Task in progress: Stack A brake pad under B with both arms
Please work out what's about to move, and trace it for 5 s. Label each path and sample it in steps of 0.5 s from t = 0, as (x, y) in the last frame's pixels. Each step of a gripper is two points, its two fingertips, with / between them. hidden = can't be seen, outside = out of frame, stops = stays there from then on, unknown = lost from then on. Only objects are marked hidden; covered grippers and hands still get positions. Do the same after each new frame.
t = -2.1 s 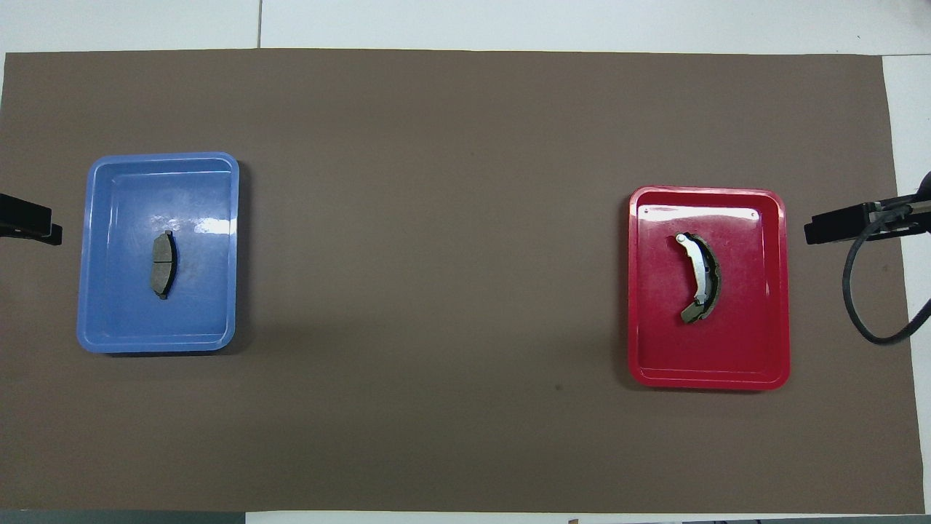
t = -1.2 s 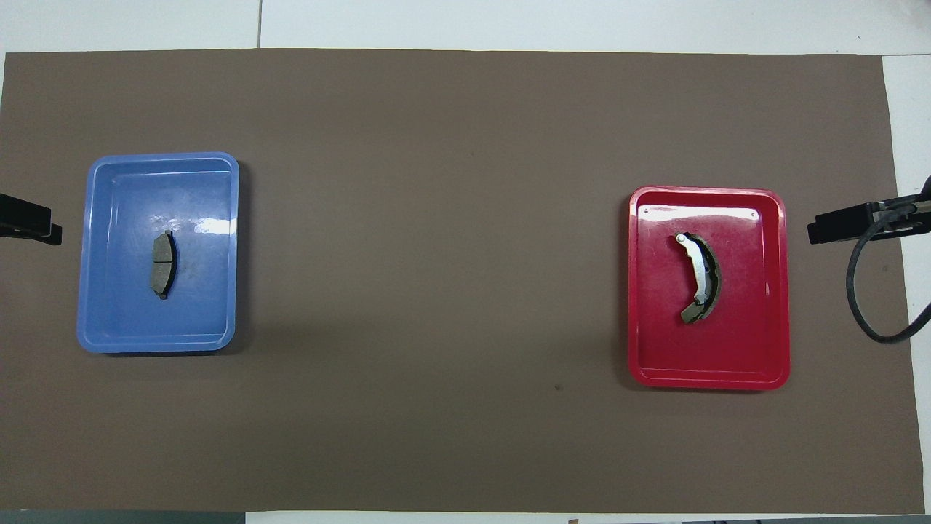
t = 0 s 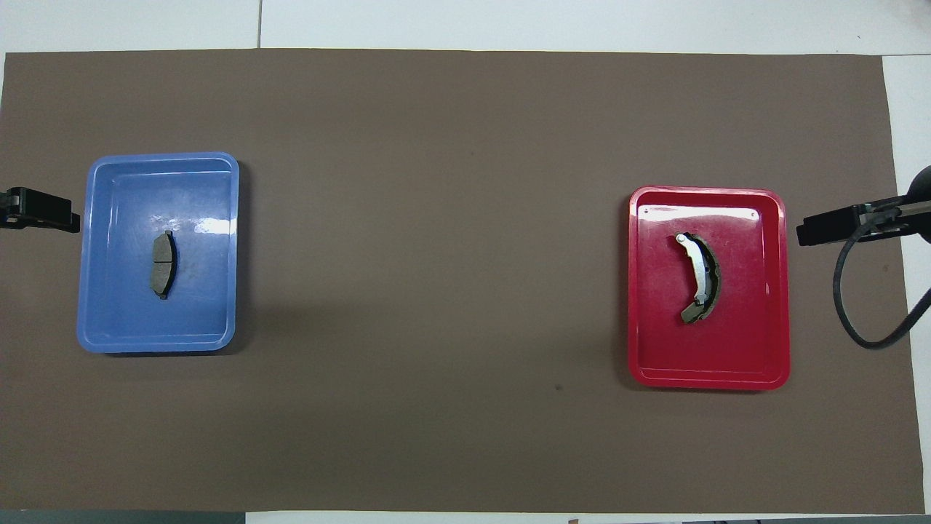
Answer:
small grey brake pad: (163, 263) (163, 263) (163, 263) (163, 263) (157, 258) (187, 239) hidden hidden hidden (422, 272) (422, 272)
robot's left gripper: (63, 220)/outside (116, 225)/(51, 228) (165, 247)/(110, 248) (179, 265)/(133, 266) (164, 268)/(142, 268) (172, 246)/(149, 246) (323, 250)/(300, 250) (419, 274)/(398, 273) (427, 275)/(397, 274) (390, 249)/(335, 252) (237, 225)/(176, 226)
robot's right gripper: (887, 228)/(808, 238) (880, 227)/(801, 239) (880, 227)/(801, 239) (880, 227)/(801, 239) (880, 227)/(801, 239) (880, 227)/(801, 239) (880, 227)/(801, 239) (880, 227)/(801, 239) (880, 228)/(801, 239) (854, 233)/(780, 243) (764, 245)/(710, 253)

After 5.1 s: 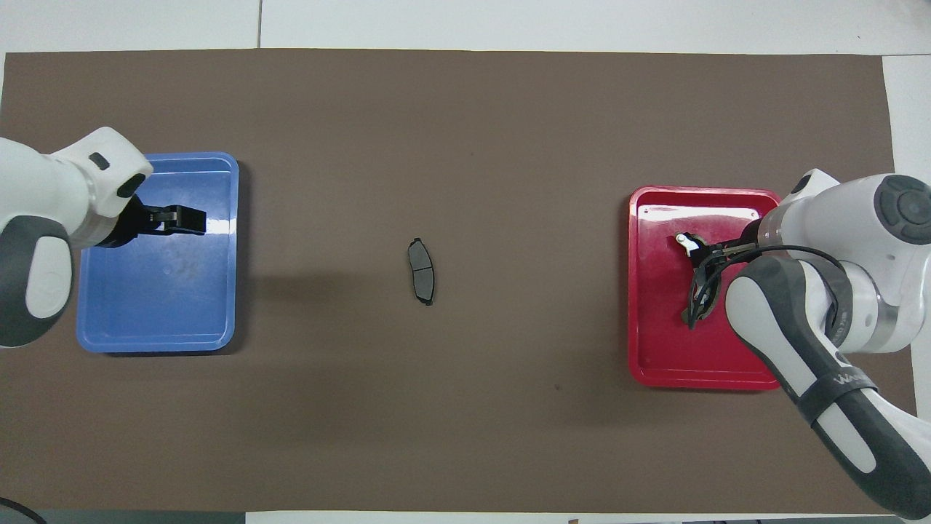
curved brake shoe: (701, 277) (701, 277) (702, 277) (663, 254) (611, 226) hidden hidden hidden hidden hidden (423, 274)
robot's left gripper: (196, 223)/(134, 226) (66, 228)/outside (16, 245)/outside (19, 249)/outside (18, 241)/outside (21, 225)/outside (76, 230)/outside (76, 236)/outside stops
robot's right gripper: (749, 251)/(698, 259) (736, 266)/(695, 273) (728, 274)/(693, 280) (719, 272)/(697, 276) (597, 227)/(571, 232) (459, 242)/(436, 248) (443, 256)/(420, 262) (444, 258)/(422, 263) (444, 270)/(422, 275) (472, 248)/(422, 259) (731, 201)/(664, 198)

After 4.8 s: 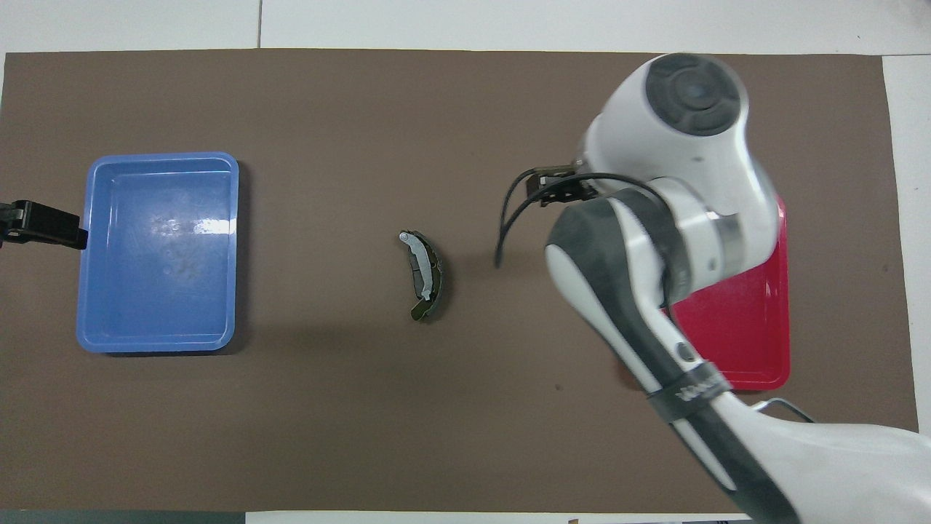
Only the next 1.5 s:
robot's right gripper: (592, 202)/(531, 204) (852, 219)/(780, 215) outside/(856, 249) outside/(859, 240)

